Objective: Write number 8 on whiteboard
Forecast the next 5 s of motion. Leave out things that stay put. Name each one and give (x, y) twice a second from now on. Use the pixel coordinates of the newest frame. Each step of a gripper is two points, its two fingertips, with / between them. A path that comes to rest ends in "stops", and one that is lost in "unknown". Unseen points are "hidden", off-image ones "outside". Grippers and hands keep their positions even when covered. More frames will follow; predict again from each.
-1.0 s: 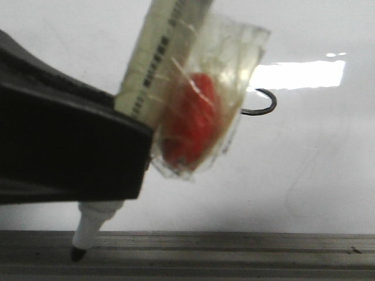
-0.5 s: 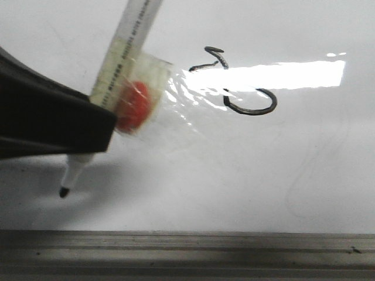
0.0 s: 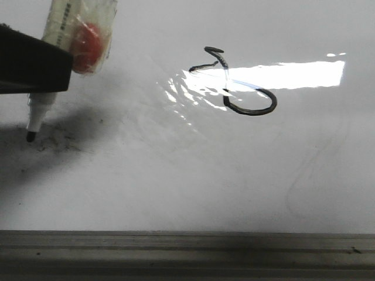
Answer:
white marker with taped red magnet: (66, 35) (63, 60) (95, 61) (102, 59) (106, 64) (111, 71) stops
black robot gripper: (70, 73)/(66, 61) (67, 97)/(63, 85) (97, 97)/(90, 84) (103, 97)/(96, 82) (105, 97)/(96, 80) (118, 98)/(97, 72) (135, 96)/(97, 64) outside outside outside outside

